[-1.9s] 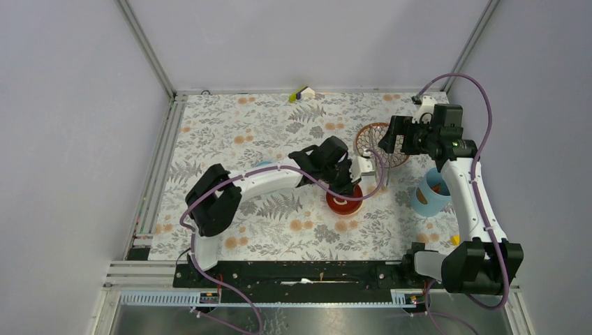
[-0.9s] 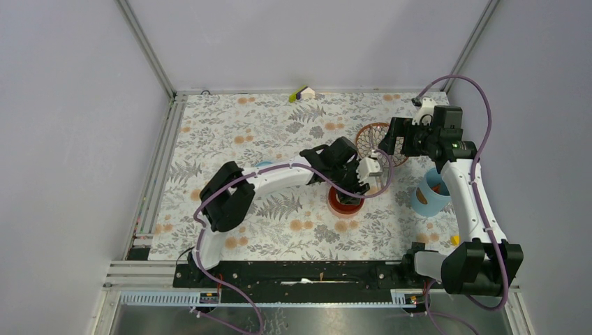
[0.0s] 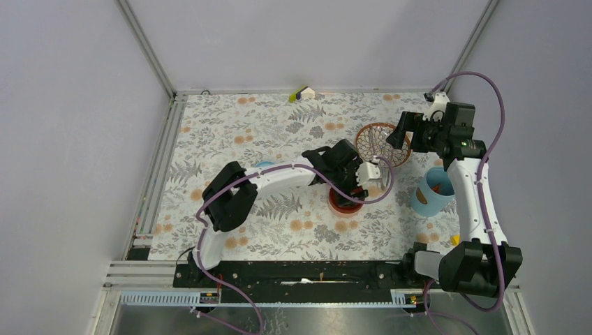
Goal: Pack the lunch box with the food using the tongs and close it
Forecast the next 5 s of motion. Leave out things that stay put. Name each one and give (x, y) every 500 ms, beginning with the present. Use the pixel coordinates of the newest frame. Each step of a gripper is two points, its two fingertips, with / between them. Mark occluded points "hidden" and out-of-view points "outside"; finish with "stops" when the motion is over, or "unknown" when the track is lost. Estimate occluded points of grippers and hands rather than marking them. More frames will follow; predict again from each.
round container with red lid: (346, 201) (336, 199) (316, 198) (296, 199) (281, 200) (268, 200) (259, 199) stops
blue lid with brown strap: (265, 178) (265, 178) (265, 178) (265, 178) (263, 176) (260, 171) (258, 169) (258, 170) (258, 170) (277, 138) (293, 122)
robot's left gripper: (351, 185)/(354, 205) (336, 185)/(338, 205) (308, 182)/(311, 202) (290, 183)/(293, 203) (273, 184)/(276, 204) (260, 184)/(263, 204) (254, 172)/(258, 192) (261, 156)/(270, 170) (269, 169)/(274, 174) (284, 155)/(284, 155) (302, 116)/(302, 116)
robot's right gripper: (388, 139)/(412, 141) (387, 139)/(410, 141) (385, 140)/(407, 141) (384, 140)/(406, 141) (381, 145)/(403, 145) (381, 144)/(402, 144) (377, 144)/(398, 142) (374, 145)/(395, 143) (374, 145)/(395, 143) (355, 144)/(373, 142) (344, 119)/(354, 114)

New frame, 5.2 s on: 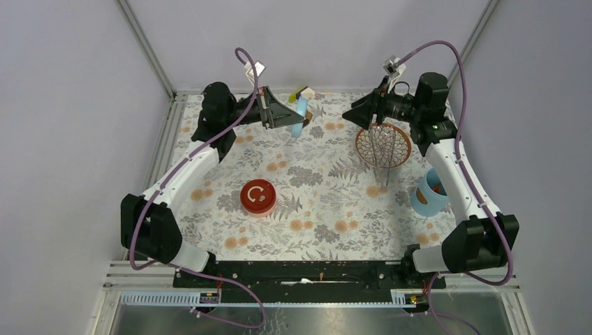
blue lid with brown strap: (300, 118) (301, 119) (300, 121) (300, 122) (319, 121) (367, 134) (425, 161) (452, 178) (448, 179) stops
robot's left gripper: (303, 117)/(303, 117) (299, 115)/(299, 115) (298, 115)/(298, 115) (297, 115)/(297, 115) (301, 119)/(294, 111) (294, 127)/(294, 120) (294, 141)/(303, 144) stops
robot's right gripper: (342, 115)/(351, 105) (323, 115)/(328, 104) (307, 122)/(311, 109) (302, 121)/(305, 112) (313, 117)/(313, 117) (378, 117)/(378, 117) (441, 156)/(441, 156) (448, 169)/(448, 169) (444, 172)/(444, 172) (439, 171)/(439, 171) (436, 167)/(450, 164)

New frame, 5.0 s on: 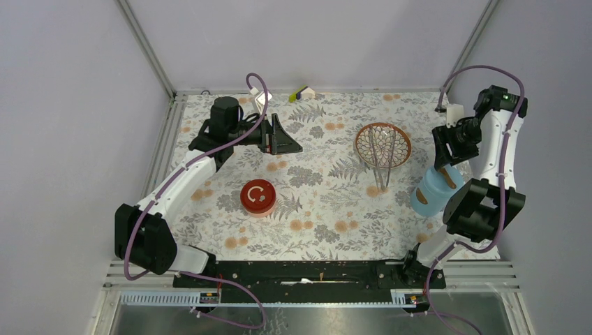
robot's right gripper: (435, 168)/(450, 164) (438, 180)/(455, 174) (438, 181)/(454, 175) (438, 182)/(453, 177) (438, 183)/(453, 177) (438, 183)/(452, 177) (436, 181)/(451, 176) (433, 174)/(447, 169) (434, 178)/(447, 173) (432, 178)/(446, 173) (437, 152)/(450, 148)

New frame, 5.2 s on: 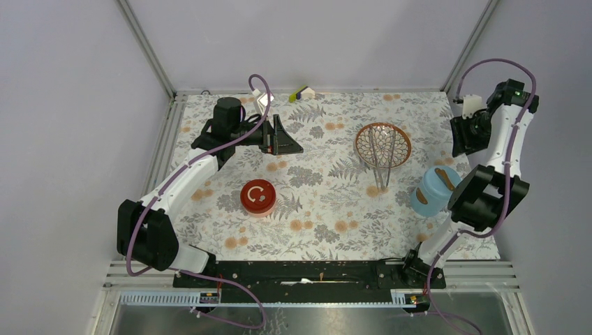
blue lid with brown strap: (443, 180) (435, 190) (418, 199) (398, 209) (387, 210) (371, 210) (340, 204) (316, 198) (309, 195) stops
blue cylindrical lunch box: (433, 193) (425, 202) (410, 211) (392, 219) (382, 220) (366, 220) (338, 214) (316, 209) (309, 206) stops
robot's left gripper: (293, 146)/(303, 149) (293, 146)/(303, 149) (293, 146)/(303, 149) (293, 147)/(303, 149) (293, 147)/(303, 148) (293, 147)/(303, 148) (287, 142)/(298, 142) (271, 144)/(286, 144) (254, 148)/(270, 151) (219, 170)/(233, 186) (232, 186)/(238, 208)
robot's right gripper: (453, 155)/(465, 153) (442, 185)/(452, 183) (418, 195)/(428, 191) (412, 200)/(422, 192) (414, 219)/(421, 206) (390, 219)/(396, 202) (361, 211)/(371, 195) (331, 192)/(342, 179) (336, 203)/(345, 187) (334, 228)/(340, 211) (320, 224)/(330, 209)

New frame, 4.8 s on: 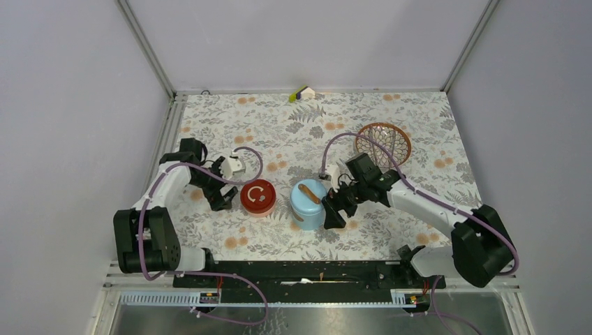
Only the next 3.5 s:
round container with red lid: (258, 198) (263, 193) (268, 188) (270, 188) (272, 187) (275, 183) stops
blue lid with brown strap: (309, 195) (300, 188) (297, 182) (300, 183) (304, 183) (310, 175) (309, 171) (308, 169)
blue cylindrical lunch box: (309, 206) (301, 199) (298, 194) (300, 195) (304, 194) (309, 187) (309, 183) (308, 181)
robot's left gripper: (224, 186)/(232, 207) (249, 185)/(254, 207) (257, 178)/(265, 199) (258, 176)/(267, 197) (283, 197)/(288, 212) (290, 185)/(298, 196) (280, 180)/(295, 195) (242, 156)/(261, 166)
robot's right gripper: (325, 227)/(333, 211) (315, 215)/(327, 203) (315, 200)/(331, 192) (325, 192)/(340, 186) (322, 206)/(331, 196) (320, 199)/(330, 191) (321, 189)/(332, 182) (344, 169)/(359, 157)

